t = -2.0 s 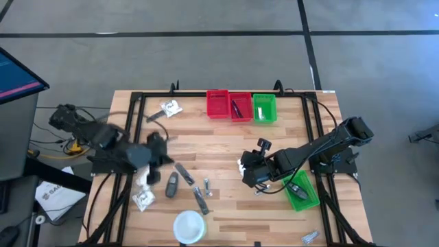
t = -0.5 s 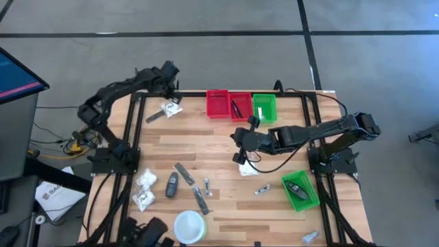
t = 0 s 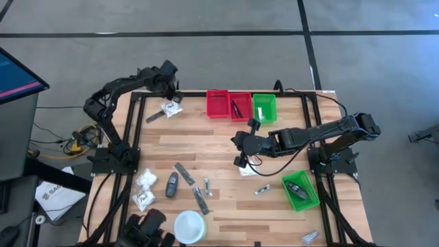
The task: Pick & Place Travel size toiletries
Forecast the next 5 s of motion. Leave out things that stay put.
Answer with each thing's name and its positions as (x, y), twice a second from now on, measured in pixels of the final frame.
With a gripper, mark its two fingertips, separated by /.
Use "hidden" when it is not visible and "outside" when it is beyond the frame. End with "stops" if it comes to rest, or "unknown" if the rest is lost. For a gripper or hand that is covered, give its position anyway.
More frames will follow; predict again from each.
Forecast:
clear bag of white toiletries: (171, 108) (171, 108) (174, 113) (179, 120) (184, 131) (188, 138) stops
robot's left gripper: (169, 97)/(171, 98) (164, 99)/(172, 101) (166, 107)/(173, 109) (172, 117)/(177, 119) (180, 127)/(185, 129) (181, 124)/(186, 128) (162, 115)/(166, 116) (163, 119)/(163, 119) (166, 128)/(166, 128) (173, 145)/(173, 145) (173, 137)/(174, 137)

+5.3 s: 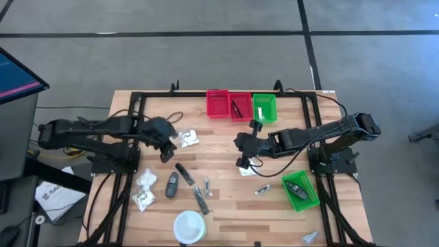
wipes canister with white lid: (190, 227) (190, 227) (190, 227) (190, 227) (190, 227) (189, 228) (189, 228) (188, 229) (175, 229) (173, 224) (165, 226)
robot's left gripper: (176, 149)/(176, 149) (190, 170)/(190, 170) (205, 185)/(205, 185) (215, 190)/(215, 190) (221, 199)/(221, 200) (207, 211)/(207, 211) (193, 210)/(193, 210) (208, 226)/(208, 227) (198, 229)/(198, 229) (195, 229)/(195, 229) (186, 230)/(186, 230)
robot's right gripper: (234, 140)/(234, 140) (236, 139)/(236, 139) (240, 131)/(240, 131) (255, 136)/(255, 136) (266, 135)/(266, 135) stops

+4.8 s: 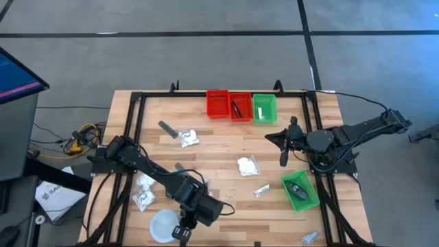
wipes canister with white lid: (169, 225) (159, 226) (149, 227) (140, 229) (134, 231) (131, 231) stops
robot's left gripper: (190, 230)/(190, 230) (179, 231)/(179, 231) (168, 227)/(168, 227) (156, 221)/(156, 221) (149, 226)/(149, 226) (145, 228)/(145, 228) (142, 229)/(142, 229) (145, 226)/(145, 226) (166, 203)/(166, 203) (190, 188)/(190, 188) (205, 170)/(205, 170)

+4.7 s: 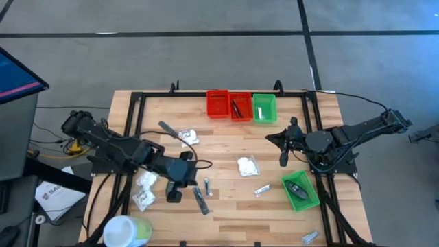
clear bag of white toiletries: (188, 138) (188, 138) (188, 138) (190, 139) (195, 141) (198, 148) (202, 154) (205, 157) (208, 160) stops
robot's left gripper: (197, 184)/(197, 184) (207, 163)/(207, 163) (187, 124)/(187, 124) (187, 122)/(187, 122) (196, 135)/(196, 135) (207, 149)/(207, 149) (201, 155)/(201, 155) (199, 158)/(199, 158) (204, 166)/(204, 166) (207, 168)/(207, 168) (207, 168)/(207, 169)
robot's right gripper: (266, 137)/(266, 137) (261, 136)/(261, 136) (260, 133)/(260, 133) (256, 129)/(256, 129) (251, 130)/(251, 130) (251, 130)/(251, 130) (236, 136)/(236, 136) (226, 142)/(226, 141) (226, 145)/(227, 144) (222, 153)/(222, 152) (217, 159)/(218, 155)

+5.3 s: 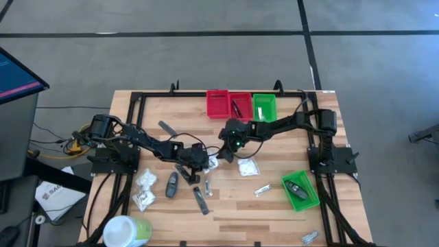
clear bag of white toiletries: (210, 162) (210, 162) (211, 163) (211, 163) (212, 163) (217, 155) (225, 110) (225, 98) (219, 96) stops
robot's left gripper: (207, 168)/(207, 169) (207, 168)/(207, 169) (207, 169)/(207, 169) (208, 169)/(208, 169) (208, 168)/(208, 169) (209, 168)/(209, 168) (208, 169)/(208, 169) (207, 174)/(207, 174) (204, 179)/(204, 179) stops
robot's right gripper: (216, 158)/(218, 154) (215, 159)/(217, 155) (215, 162)/(216, 159) (214, 166)/(214, 163) (216, 165)/(217, 163) (223, 155)/(223, 155) (232, 117)/(232, 117) (231, 95)/(231, 95) (226, 89)/(226, 89) stops

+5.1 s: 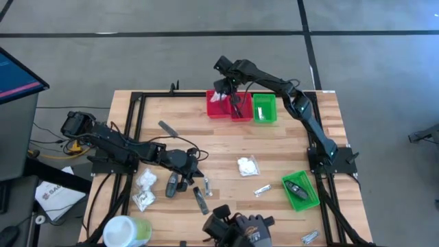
robot's right gripper: (226, 91)/(226, 91) (227, 91)/(227, 91) (224, 92)/(224, 92) (226, 95)/(225, 94) (220, 92)/(220, 87) (216, 86)/(216, 82) (220, 99)/(220, 99) (217, 99)/(217, 99) (213, 95)/(213, 95) (214, 88)/(214, 88) (216, 111)/(216, 111)

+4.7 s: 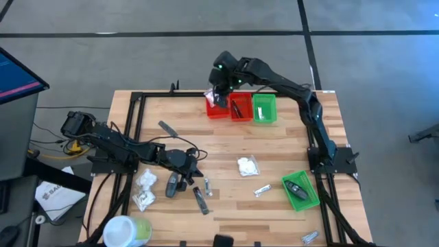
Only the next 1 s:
robot's right gripper: (215, 93)/(215, 93) (215, 123)/(215, 123) (216, 145)/(216, 145)

